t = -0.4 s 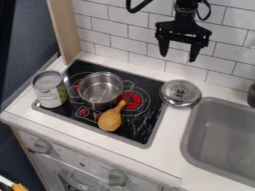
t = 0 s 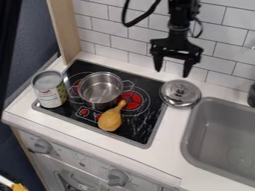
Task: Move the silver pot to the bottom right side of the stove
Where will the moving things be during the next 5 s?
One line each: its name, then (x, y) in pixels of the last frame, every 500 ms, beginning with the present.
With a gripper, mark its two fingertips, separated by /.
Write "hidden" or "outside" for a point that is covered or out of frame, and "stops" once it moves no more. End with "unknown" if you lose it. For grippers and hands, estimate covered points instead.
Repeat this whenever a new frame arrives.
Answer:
silver pot: (101, 91) (101, 91) (101, 91) (101, 91) (101, 91) (106, 86) (109, 81) (114, 74) (141, 92) (156, 118) (161, 130)
black robot gripper: (158, 71)/(185, 77) (127, 67)/(152, 74) (96, 63)/(118, 71) (83, 67)/(104, 76) (81, 78)/(102, 87) (86, 82)/(96, 87) (88, 80)/(92, 83) (92, 73)/(96, 75) (118, 88)/(121, 90) (134, 116)/(138, 118) (139, 131)/(143, 133)

